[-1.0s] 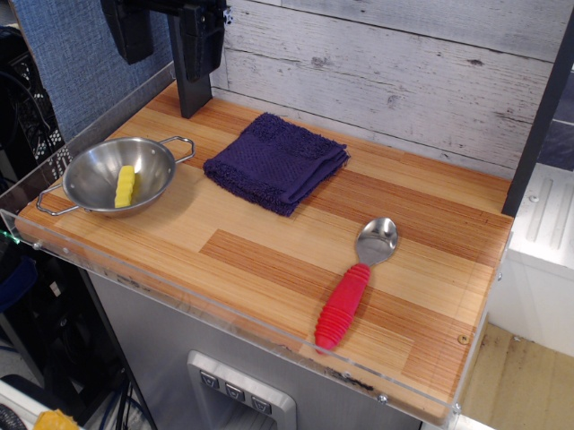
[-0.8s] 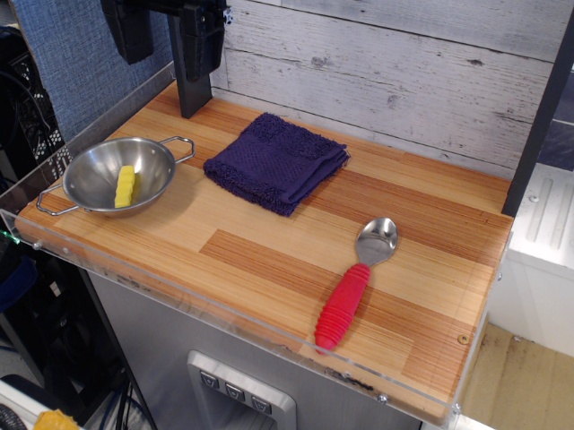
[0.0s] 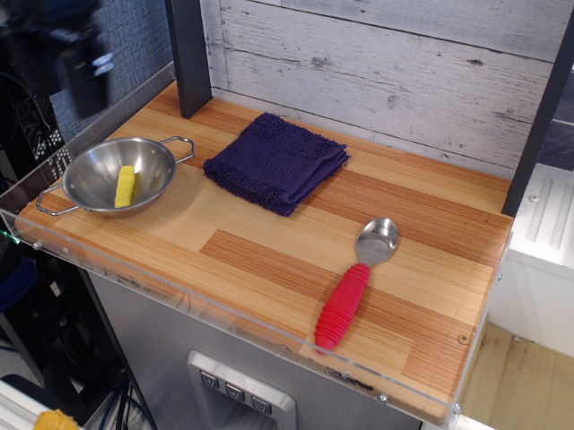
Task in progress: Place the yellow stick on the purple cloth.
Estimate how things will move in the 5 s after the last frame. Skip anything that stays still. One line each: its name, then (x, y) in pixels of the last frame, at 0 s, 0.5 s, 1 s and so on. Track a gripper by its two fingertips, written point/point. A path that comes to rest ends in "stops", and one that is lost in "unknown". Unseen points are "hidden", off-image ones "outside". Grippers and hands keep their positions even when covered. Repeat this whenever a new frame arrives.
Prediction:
yellow stick: (125, 186) (125, 186) (125, 186) (126, 189) (127, 192) (125, 186) (122, 177) (175, 137) (260, 129) (263, 154) (264, 159)
steel bowl with two handles: (118, 176) (118, 176) (118, 176) (121, 177) (124, 179) (122, 183) (120, 189) stops
black robot gripper: (43, 92)/(91, 113) (27, 154)/(77, 174) (64, 153)/(111, 177) (82, 173)/(127, 192) (100, 193)/(143, 207) (100, 191)/(135, 202) (100, 188)/(122, 194) (150, 146)/(172, 154) (236, 138)/(256, 145) (221, 124)/(268, 144) (157, 51)/(218, 68)

